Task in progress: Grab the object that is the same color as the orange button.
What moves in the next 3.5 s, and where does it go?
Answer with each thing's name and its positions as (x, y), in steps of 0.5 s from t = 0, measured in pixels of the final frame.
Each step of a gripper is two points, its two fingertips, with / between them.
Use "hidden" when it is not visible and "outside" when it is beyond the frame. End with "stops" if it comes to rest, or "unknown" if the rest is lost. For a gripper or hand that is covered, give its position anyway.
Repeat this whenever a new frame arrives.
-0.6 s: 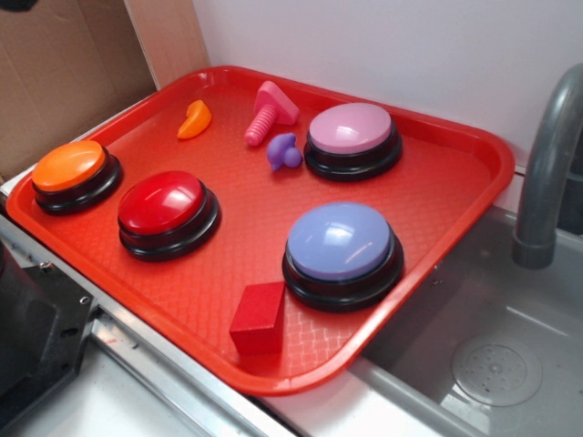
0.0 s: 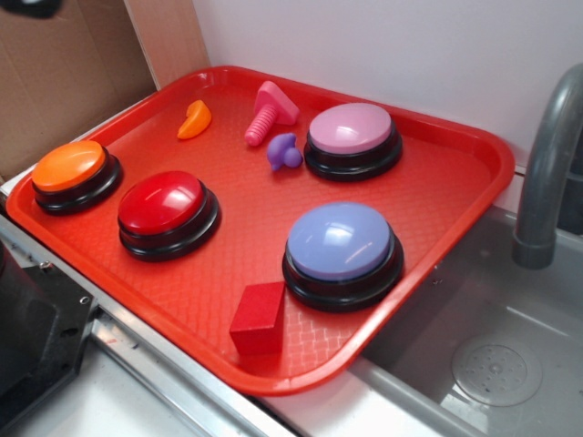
orange toy fruit slice: (195, 120) (195, 120) (195, 120) (196, 120) (197, 120) (196, 121) (198, 88) (215, 52)
robot's right gripper: outside/(49, 8) (108, 40)/(166, 40) (142, 85)/(200, 79) (165, 126)/(221, 119) (185, 130)/(223, 123) (185, 130)/(217, 124) (187, 105)/(218, 100) (214, 53)/(247, 51)

